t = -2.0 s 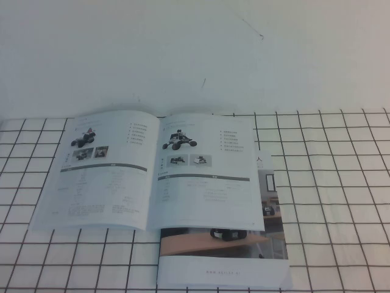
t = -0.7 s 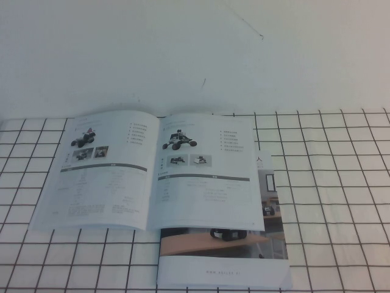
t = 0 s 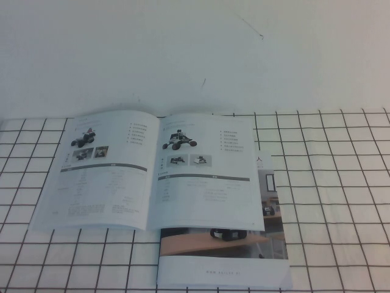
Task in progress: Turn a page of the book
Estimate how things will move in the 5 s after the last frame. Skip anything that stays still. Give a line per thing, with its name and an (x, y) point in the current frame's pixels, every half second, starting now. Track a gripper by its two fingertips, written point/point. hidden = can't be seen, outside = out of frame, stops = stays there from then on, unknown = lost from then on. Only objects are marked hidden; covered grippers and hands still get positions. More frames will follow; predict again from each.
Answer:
robot's left gripper: outside outside outside outside outside outside outside (88, 167)/(88, 167) (127, 174)/(127, 174) (134, 184)/(134, 184) (137, 195)/(137, 195)
robot's right gripper: outside outside outside outside outside outside outside outside (323, 164)/(325, 164) (275, 194)/(285, 192) (260, 188)/(269, 187)

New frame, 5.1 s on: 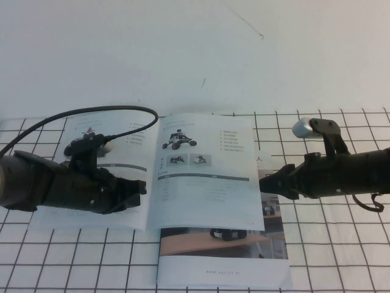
robot's left gripper: (137, 195)/(137, 195) (137, 195)/(137, 195) (137, 195)/(137, 195) (141, 204)/(141, 204) stops
robot's right gripper: (257, 188)/(266, 186) (239, 206)/(248, 204) (237, 205)/(246, 203) (248, 190)/(257, 187) (249, 188)/(259, 185) (240, 195)/(249, 193) (239, 196)/(248, 194) (233, 203)/(241, 202) (219, 186)/(226, 185) (226, 181)/(235, 179) (235, 181)/(249, 179)

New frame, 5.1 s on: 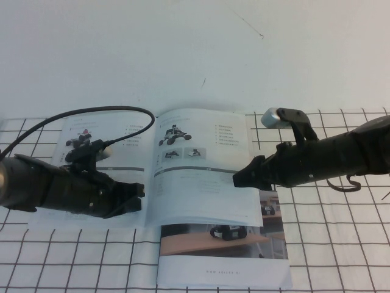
open book: (147, 169) (147, 169) (147, 169) (147, 169) (147, 168) (147, 165) (148, 160) stops
robot's left gripper: (144, 205)/(144, 205) (144, 205)/(144, 205) (144, 205)/(144, 205) (144, 205)/(144, 205) (144, 205)/(144, 205) (144, 205)/(144, 205) (144, 200)/(144, 200) (147, 154)/(147, 154) (183, 207)/(183, 208) (195, 218)/(195, 218) (189, 191)/(190, 191)
robot's right gripper: (237, 180)/(251, 178) (243, 184)/(256, 185) (240, 185)/(253, 186) (238, 185)/(251, 187) (228, 177)/(237, 181) (221, 169)/(226, 172) (219, 155)/(224, 157) (212, 158)/(218, 160) (201, 148)/(206, 150) (197, 151)/(202, 152) (187, 148)/(192, 149)

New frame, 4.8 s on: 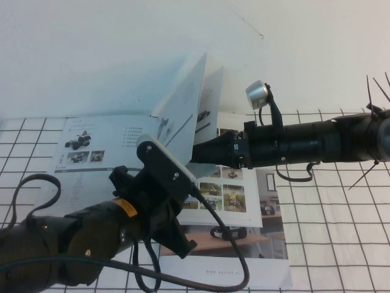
open book: (147, 159) (147, 158) (146, 158) (146, 157) (146, 156) (146, 165) stops
robot's left gripper: (190, 195)/(190, 195) (188, 197)/(189, 197) (176, 179)/(176, 179) (162, 175)/(162, 175) (147, 174)/(147, 174) (123, 195)/(123, 195) (137, 196)/(137, 196) (144, 128)/(144, 128) (133, 144)/(133, 144) (175, 168)/(175, 168) (178, 169)/(178, 169)
robot's right gripper: (194, 153)/(198, 154) (171, 130)/(175, 130) (160, 134)/(164, 134) (195, 121)/(197, 114) (211, 180)/(211, 179) (212, 199)/(212, 199) (211, 193)/(211, 193) (240, 104)/(240, 104) (350, 45)/(351, 45) outside outside

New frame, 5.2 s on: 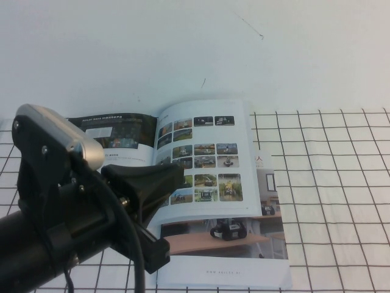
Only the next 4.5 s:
robot's left gripper: (179, 171)/(179, 171) (180, 172)/(180, 172) (91, 164)/(91, 164) outside outside stops

